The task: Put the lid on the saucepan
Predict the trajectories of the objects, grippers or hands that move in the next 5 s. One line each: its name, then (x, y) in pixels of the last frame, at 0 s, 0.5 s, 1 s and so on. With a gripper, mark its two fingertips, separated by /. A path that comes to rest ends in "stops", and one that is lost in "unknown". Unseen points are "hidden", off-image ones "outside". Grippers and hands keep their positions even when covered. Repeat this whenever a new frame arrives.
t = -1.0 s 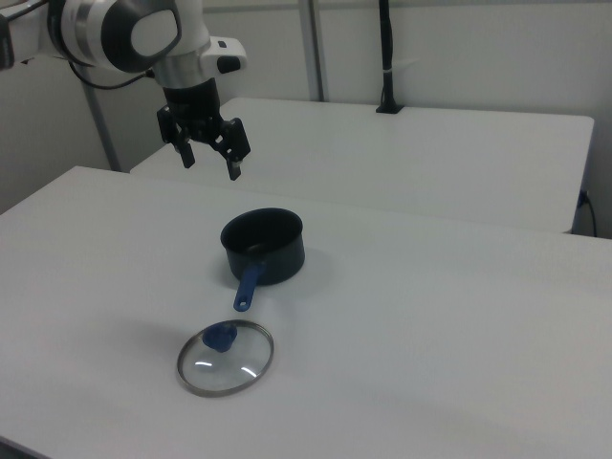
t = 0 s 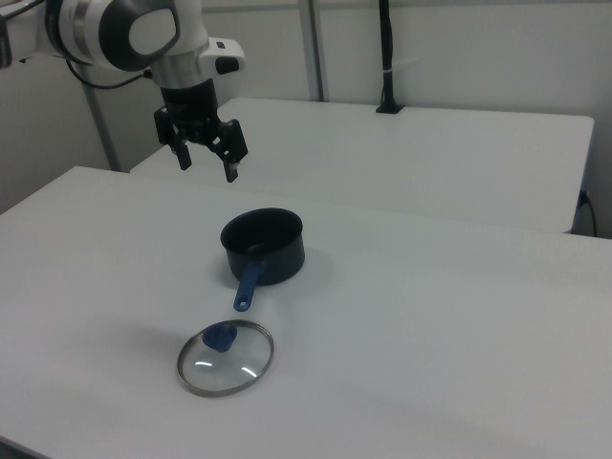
glass lid with blue knob: (226, 358) (226, 358) (226, 358) (226, 358) (226, 358) (217, 318) (200, 247) (201, 203) (235, 210) (260, 217) (258, 221)
gripper: (232, 179)/(190, 168) (218, 232)/(164, 230) (236, 309)/(186, 307) (240, 340)/(195, 333) (242, 339)/(199, 331) (233, 342)/(204, 337) (187, 294)/(154, 291) (224, 172)/(194, 169) (269, 195)/(245, 190) (268, 212)/(244, 208) (269, 214)/(237, 209)

